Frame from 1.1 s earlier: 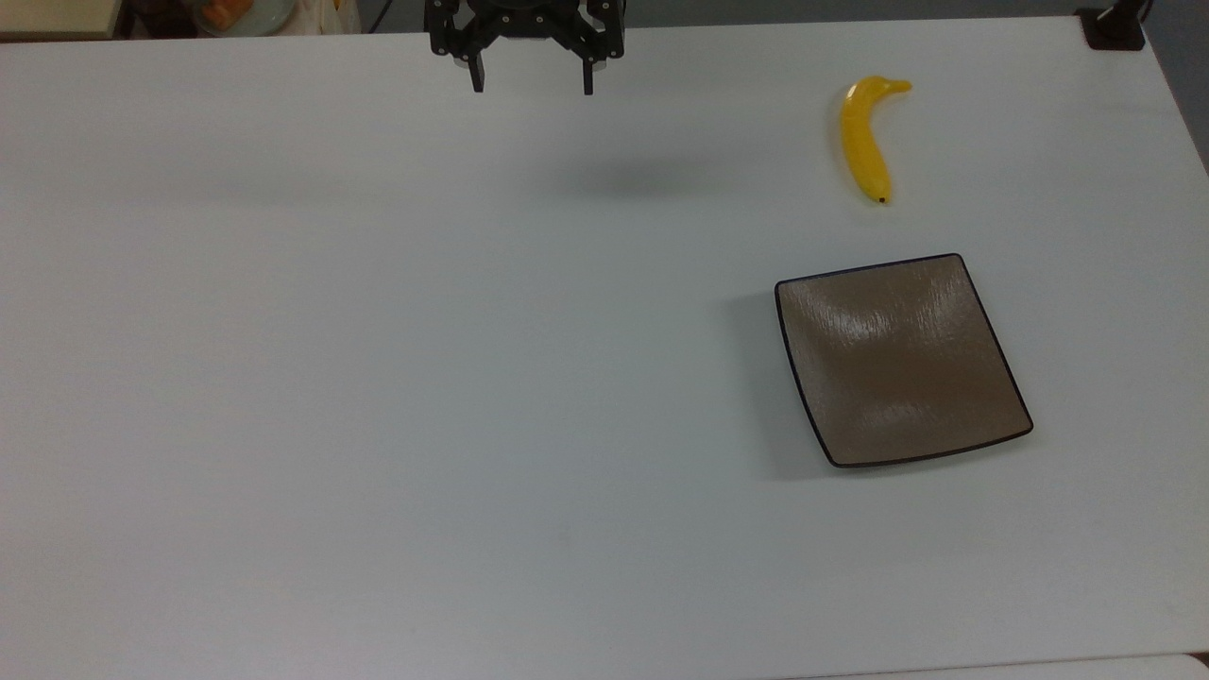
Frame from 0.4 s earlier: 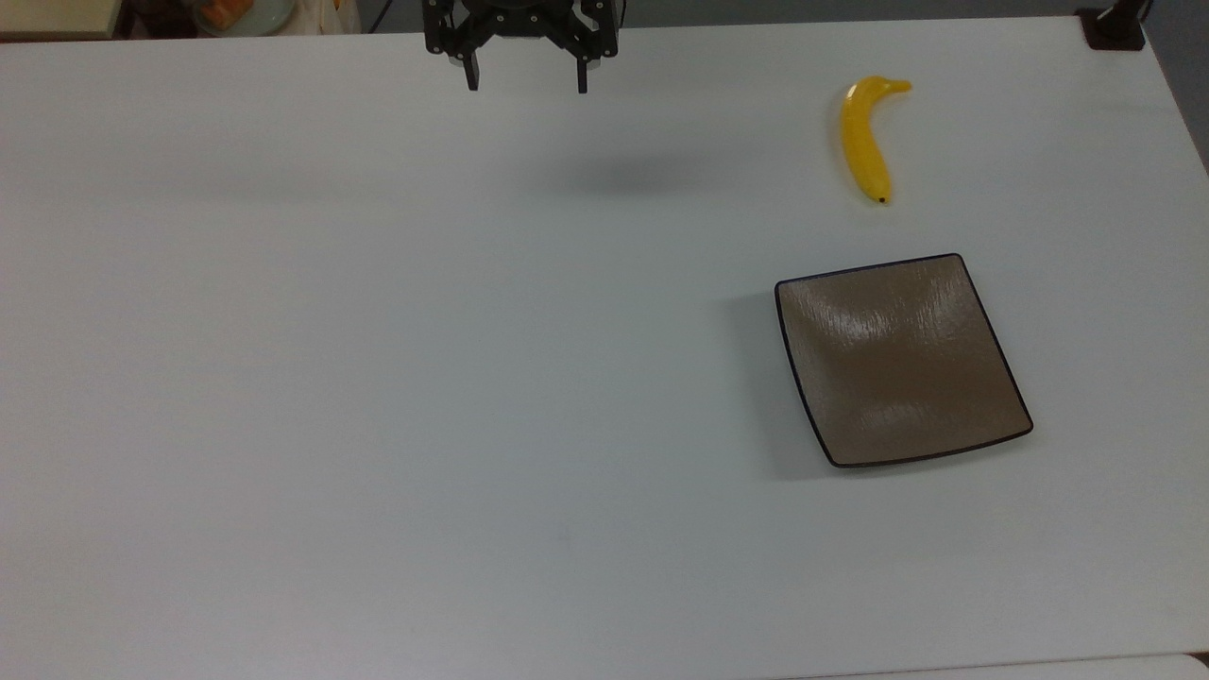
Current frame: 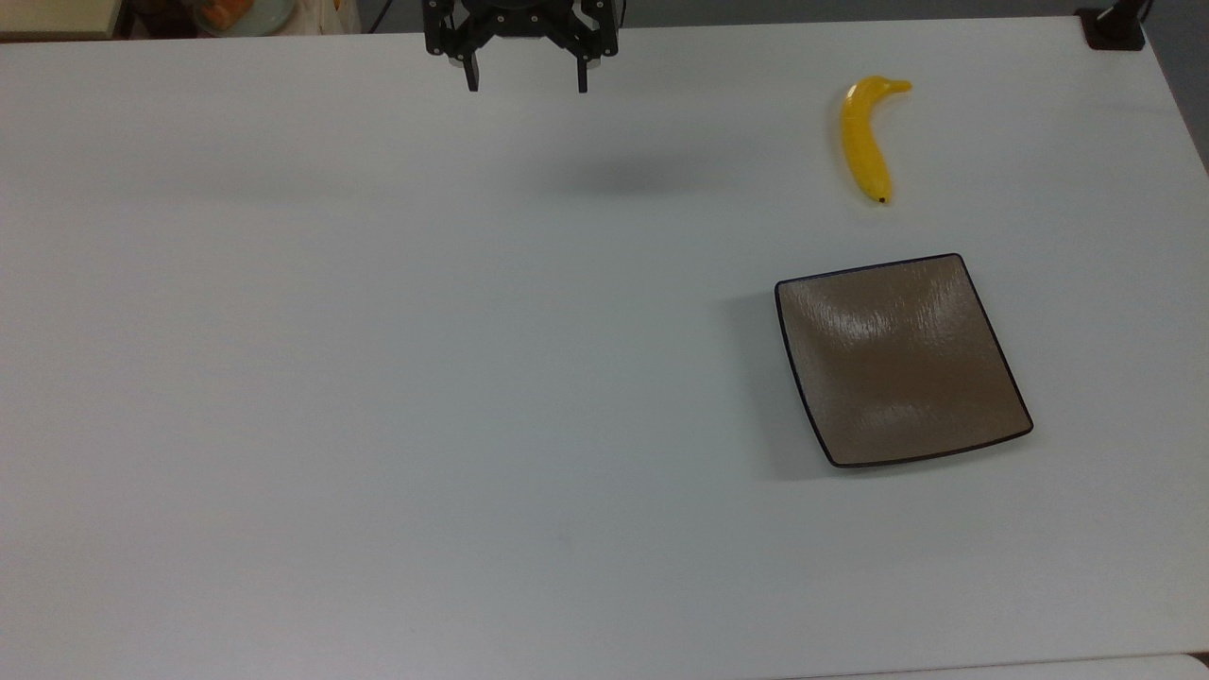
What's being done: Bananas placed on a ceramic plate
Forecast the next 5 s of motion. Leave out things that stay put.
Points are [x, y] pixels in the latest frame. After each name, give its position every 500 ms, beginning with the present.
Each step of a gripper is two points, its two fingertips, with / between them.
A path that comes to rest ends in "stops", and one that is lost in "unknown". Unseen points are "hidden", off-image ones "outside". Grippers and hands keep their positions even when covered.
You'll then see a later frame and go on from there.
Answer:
yellow banana: [863, 138] [863, 138] [863, 138] [863, 138] [863, 138] [863, 138] [863, 138] [865, 139] [867, 141] [887, 153] [907, 182]
gripper: [479, 85]/[578, 86] [496, 90]/[593, 89] [574, 90]/[667, 80] [679, 76]/[768, 59] [770, 89]/[855, 74] [810, 117]/[887, 103] [832, 149]/[905, 133] [839, 152]/[894, 141] [849, 154]/[875, 149] [867, 168]/[894, 162] [882, 193]/[913, 187]

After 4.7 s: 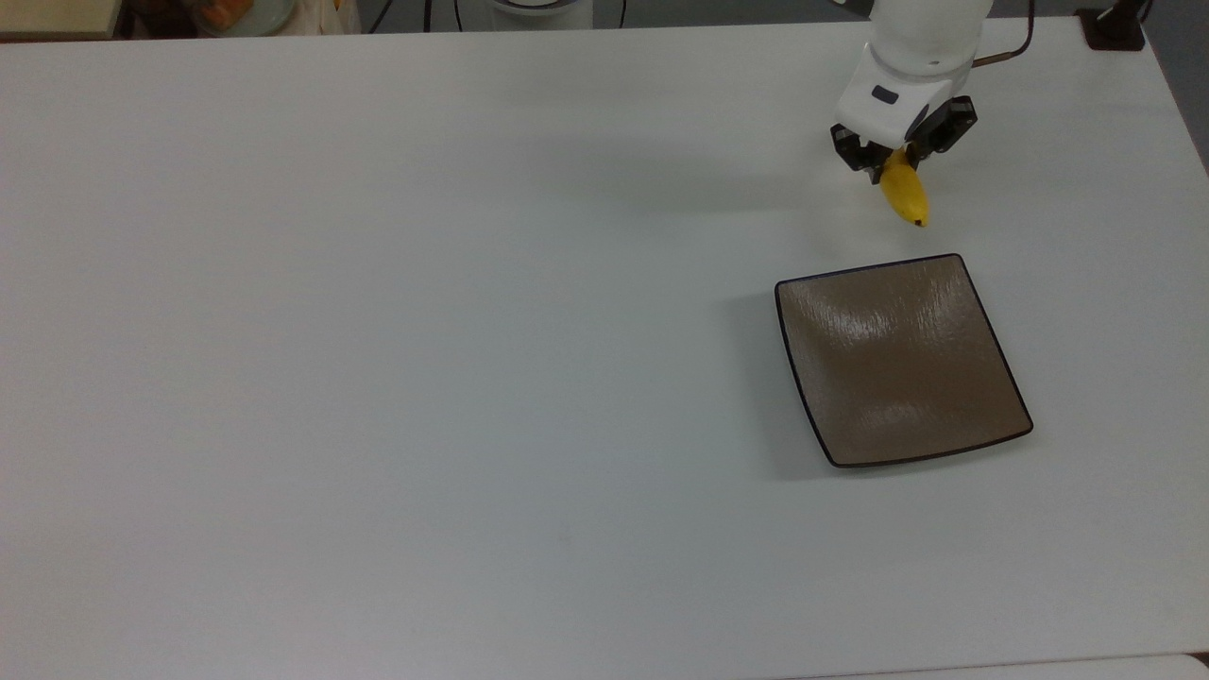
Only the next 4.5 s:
yellow banana: [901, 161] [910, 197] [882, 294] [870, 354] stops
gripper: [878, 176]/[907, 171] [886, 217]/[919, 212] [871, 305]/[907, 301] [839, 334]/[935, 326] [790, 316]/[884, 312] [676, 232]/[766, 229] [567, 158]/[657, 160] [493, 99]/[587, 110] [465, 85]/[560, 90] unknown

